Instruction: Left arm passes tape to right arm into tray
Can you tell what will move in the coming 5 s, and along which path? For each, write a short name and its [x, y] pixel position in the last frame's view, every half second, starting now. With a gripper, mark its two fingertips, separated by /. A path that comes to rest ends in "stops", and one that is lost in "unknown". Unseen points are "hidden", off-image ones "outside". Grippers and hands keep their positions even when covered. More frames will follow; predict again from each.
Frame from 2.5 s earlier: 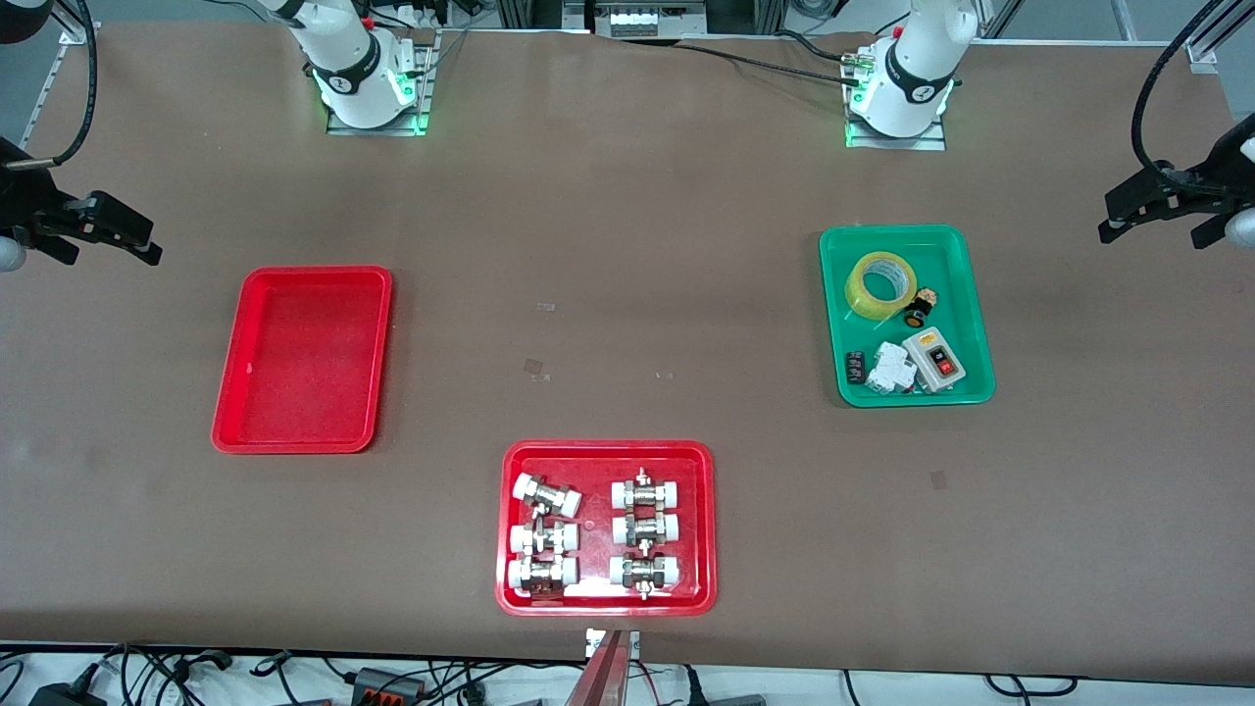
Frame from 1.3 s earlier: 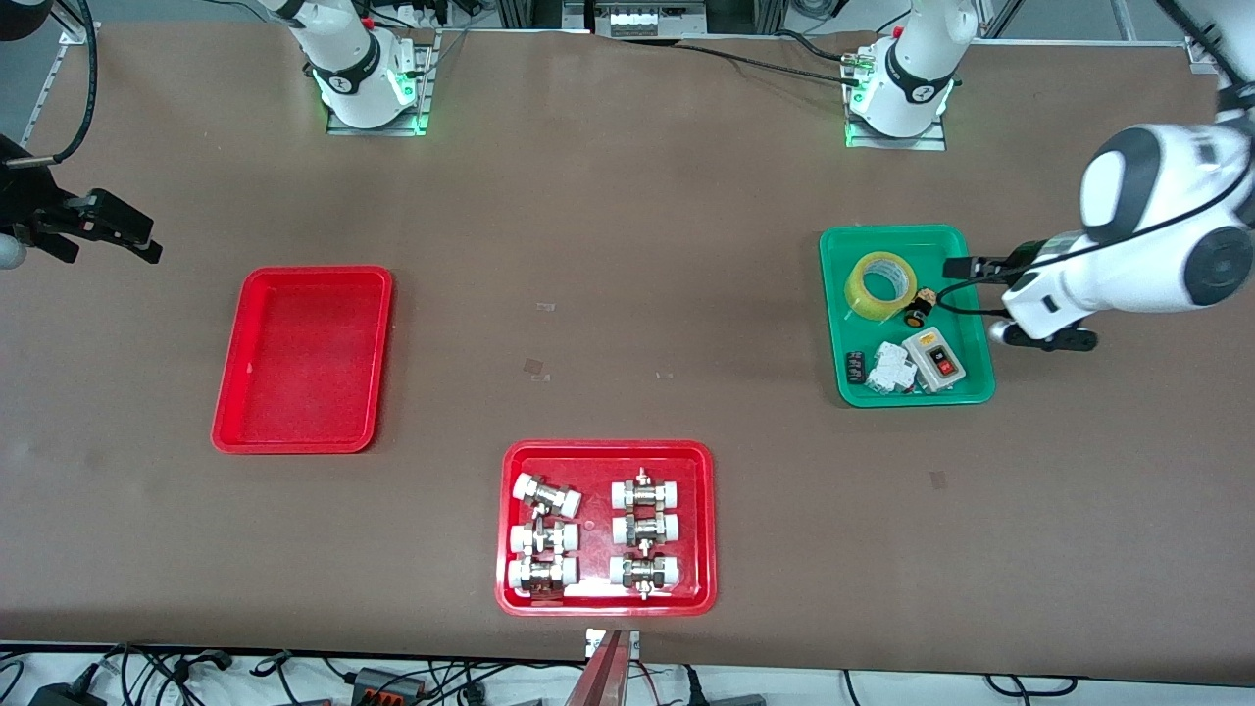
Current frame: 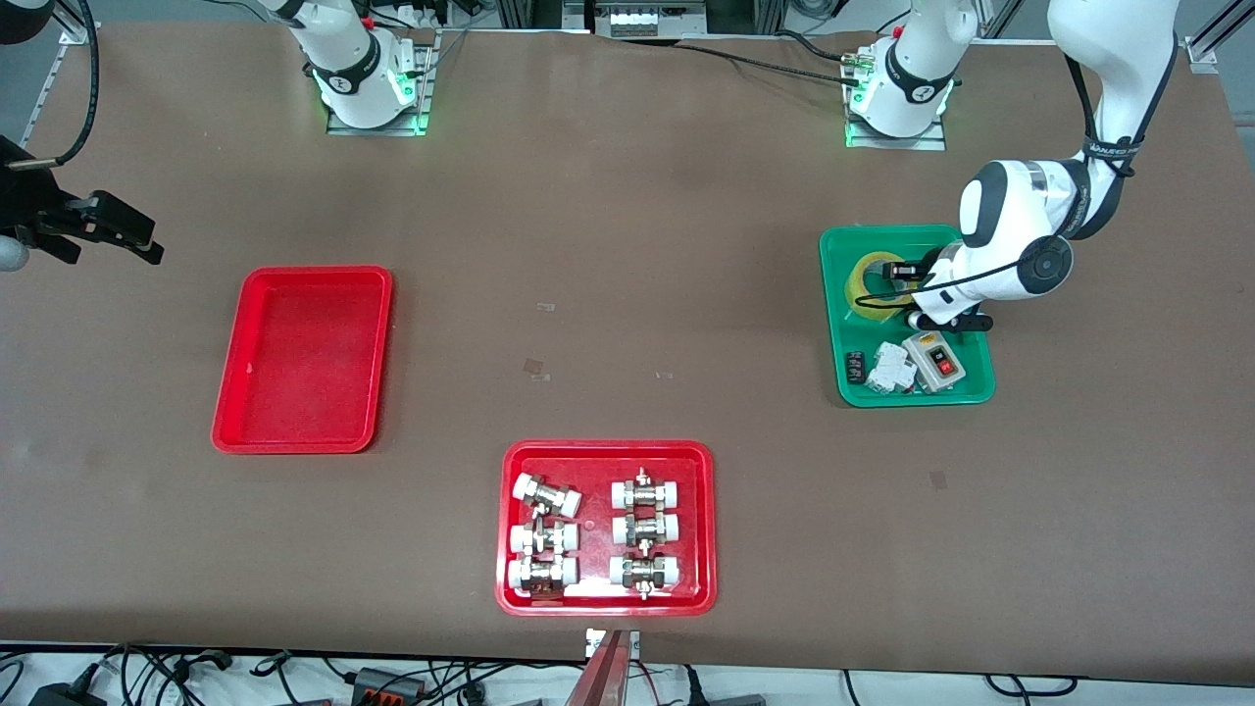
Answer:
yellow tape roll: [878, 286] [873, 277] [842, 269] [792, 258] [728, 238] [636, 204] [599, 203] [589, 214] stops
robot's left gripper: [888, 273]/[919, 274] [893, 274]/[904, 274] [896, 277]/[908, 277] [887, 272]/[901, 272] [749, 235]/[762, 234] [662, 193]/[676, 193] [622, 206]/[635, 204] stops
robot's right gripper: [86, 261]/[160, 261] [86, 261]/[160, 261] [86, 261]/[160, 261] [86, 261]/[160, 261] [85, 261]/[160, 261] [89, 262]/[163, 262] [226, 272]/[285, 260] [371, 273]/[418, 241] [440, 238]/[490, 210] [522, 212]/[577, 191] [535, 209]/[591, 188]

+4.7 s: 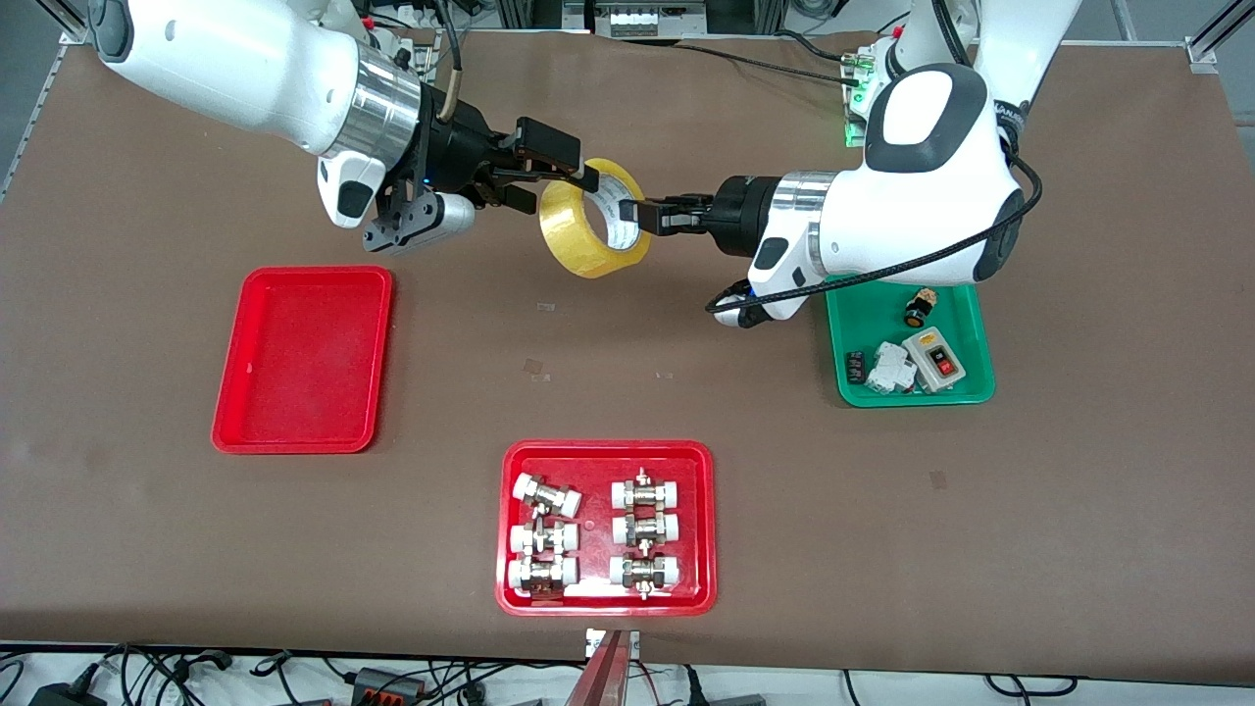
yellow tape roll: [594, 218] [594, 218] [594, 218] [595, 217] [595, 221] [535, 273] [395, 375] [335, 372] [328, 358] [321, 345] [316, 348]
robot's left gripper: [620, 210]/[632, 208] [620, 209]/[632, 207] [620, 209]/[632, 207] [621, 208]/[633, 206] [637, 200]/[667, 196] [756, 216]/[811, 212] [897, 223]/[965, 237] [959, 228]/[1035, 243] [1003, 241]/[1077, 259] [1037, 249]/[1121, 265] [1047, 247]/[1132, 263]
robot's right gripper: [534, 205]/[591, 184] [536, 212]/[592, 192] [547, 212]/[590, 197] [555, 210]/[588, 199] [556, 213]/[588, 202] [520, 275]/[550, 270] [360, 369]/[378, 373] [311, 372]/[321, 369] [300, 354]/[308, 347] stops

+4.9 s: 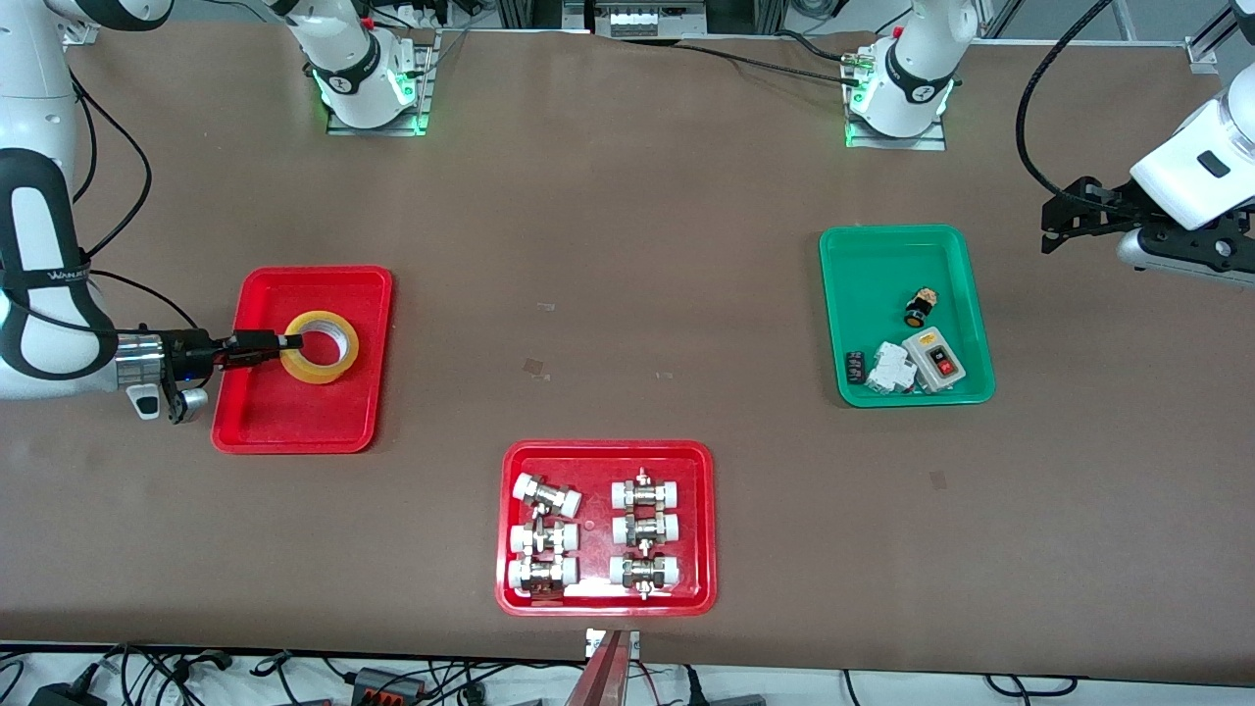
robot's right gripper: [298, 351]/[306, 343] [290, 360]/[305, 344] [282, 371]/[308, 349] [230, 361]/[270, 347] [161, 341]/[224, 337] [82, 319]/[155, 319] [35, 354]/[118, 355] [48, 306]/[129, 307] [74, 284]/[151, 286] [80, 274]/[156, 276] [86, 272]/[161, 273]

